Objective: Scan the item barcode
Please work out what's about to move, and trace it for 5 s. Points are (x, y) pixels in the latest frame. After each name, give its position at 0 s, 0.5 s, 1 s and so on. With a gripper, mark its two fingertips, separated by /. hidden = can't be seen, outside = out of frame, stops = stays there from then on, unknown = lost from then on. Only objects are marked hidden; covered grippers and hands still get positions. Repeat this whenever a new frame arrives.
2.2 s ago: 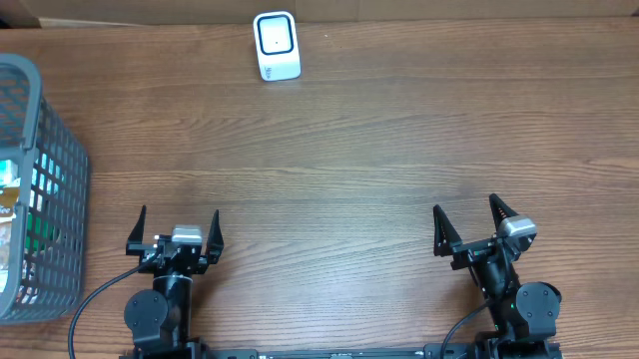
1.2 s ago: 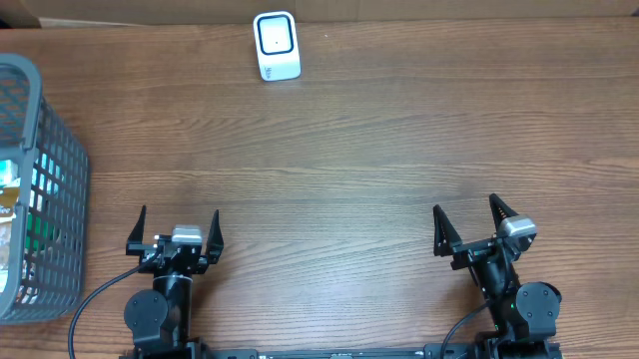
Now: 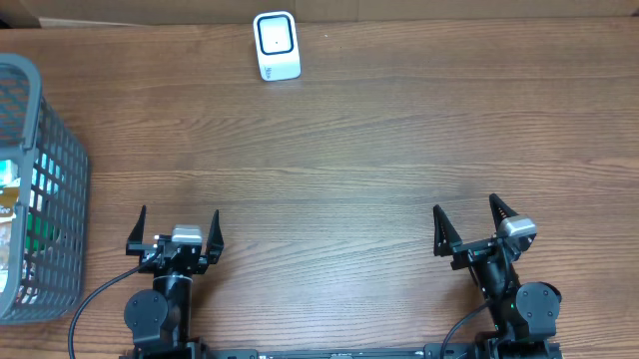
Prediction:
robot's left gripper: (147, 209)/(204, 212) (147, 209)/(204, 212) (147, 209)/(204, 212) (146, 209)/(204, 212) (146, 209)/(204, 212) (149, 214)/(203, 208) (136, 205)/(195, 199) (142, 175)/(203, 173) (139, 150)/(200, 140) (148, 147)/(206, 136) (165, 147)/(219, 137)

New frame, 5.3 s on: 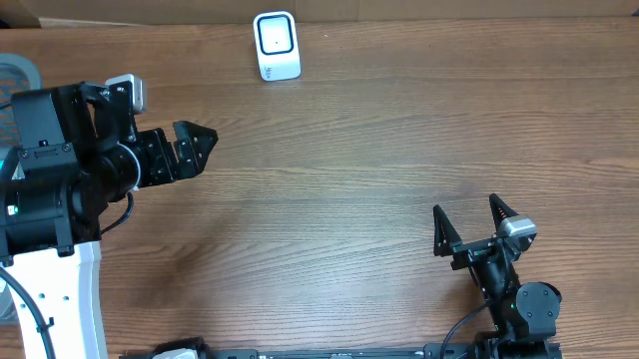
green-lidded jar: hidden hidden (38, 232) (38, 232) (38, 232) (38, 232) (38, 232) hidden hidden hidden (303, 155)
robot's left gripper: (151, 150)/(208, 138) (112, 123)/(176, 106) outside/(48, 88) outside outside (10, 259)/(30, 215) (18, 257)/(35, 221) (25, 254)/(36, 231) outside (74, 68)/(106, 54) (261, 130)/(285, 124)

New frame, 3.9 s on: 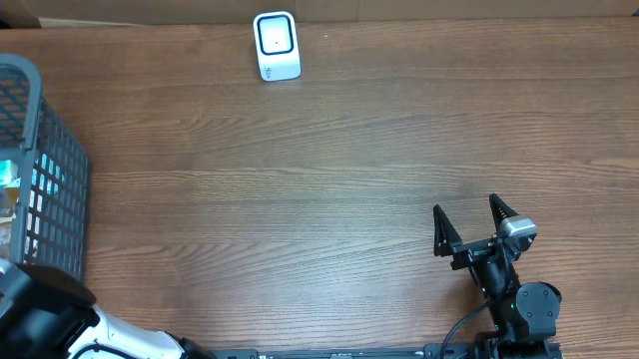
robot's left gripper: outside (25, 75)/(56, 57) (237, 119)/(263, 113) (303, 161)/(325, 160) (298, 164)/(331, 162) (270, 102)/(309, 98) (149, 68)/(203, 49) (23, 89)/(79, 52) outside outside outside

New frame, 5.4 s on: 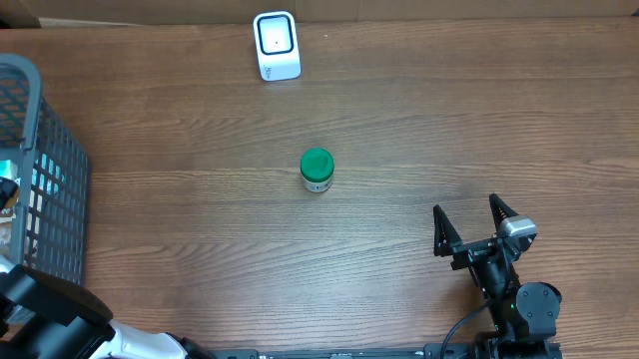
beige and brown snack pouch: (8, 235) (8, 235) (8, 234) (8, 232) (8, 230) hidden (3, 182) (16, 157) (80, 132) (172, 155) (220, 183)
robot's left gripper: outside outside outside/(12, 224) outside/(18, 224) outside/(14, 219) (13, 227)/(15, 226) outside outside (80, 105)/(81, 105) (181, 133)/(182, 133) (224, 170)/(224, 170)

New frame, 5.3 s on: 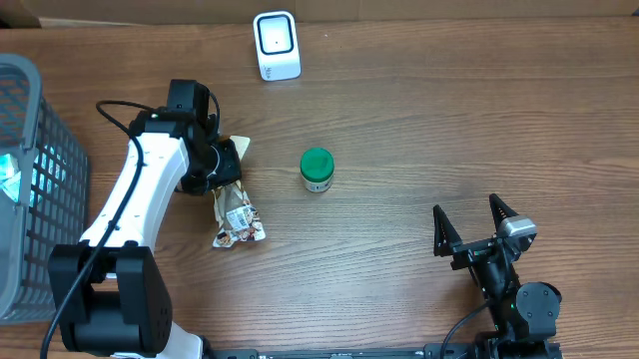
beige and brown snack pouch: (229, 192) (233, 196) (234, 196) (234, 196) (238, 193) (245, 192) stops
robot's left gripper: (226, 175)/(227, 175) (215, 174)/(244, 166) (189, 133)/(224, 126) (188, 185)/(188, 185) (198, 181)/(198, 181) (228, 172)/(228, 172) (221, 146)/(221, 146) (50, 73)/(54, 71) outside outside outside

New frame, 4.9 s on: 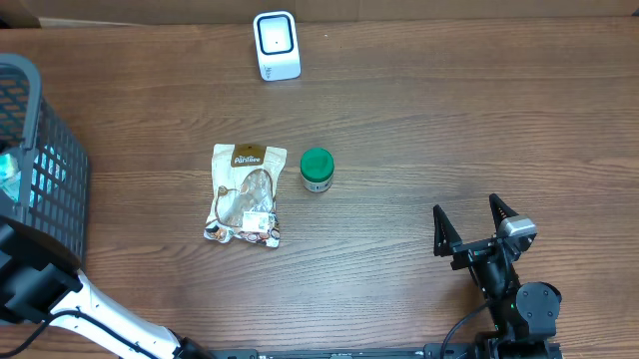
teal plastic packet: (24, 182) (24, 182) (24, 182) (24, 182) (12, 170) (44, 230) (44, 230) (44, 230) (44, 231) (35, 225) (7, 190)
robot's left gripper: outside outside/(7, 156) outside/(19, 177) (13, 179)/(13, 179) outside outside outside (0, 242)/(16, 198) (22, 251)/(31, 217) (22, 235)/(23, 234) outside

